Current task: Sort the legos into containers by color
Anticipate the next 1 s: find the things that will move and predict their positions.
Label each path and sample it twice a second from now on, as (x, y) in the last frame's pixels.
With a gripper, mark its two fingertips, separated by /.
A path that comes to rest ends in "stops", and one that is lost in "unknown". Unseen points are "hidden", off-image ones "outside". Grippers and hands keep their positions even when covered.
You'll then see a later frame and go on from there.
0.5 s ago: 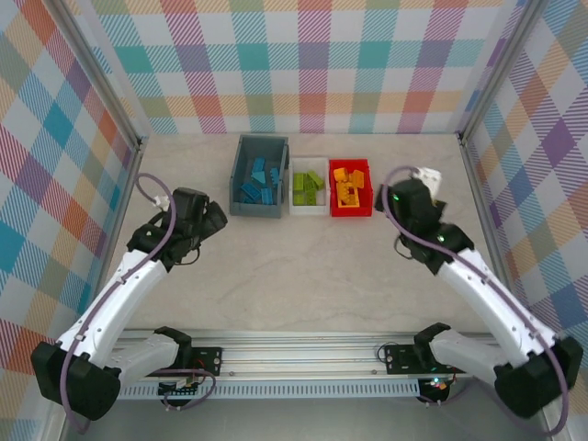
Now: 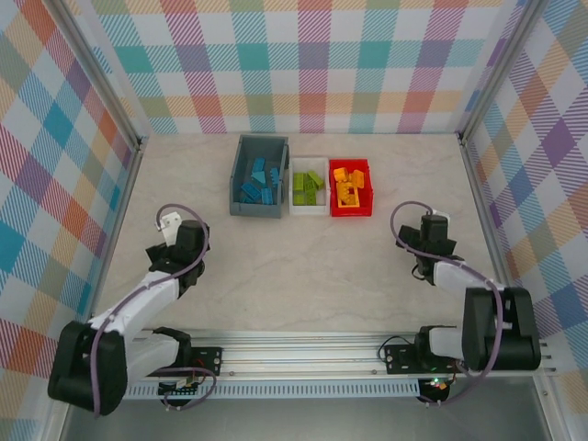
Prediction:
robot's left gripper: (157, 247)/(189, 233) (178, 226)/(209, 220) (181, 222)/(212, 216)
robot's right gripper: (407, 232)/(439, 242) (398, 210)/(428, 215) (391, 209)/(421, 211)

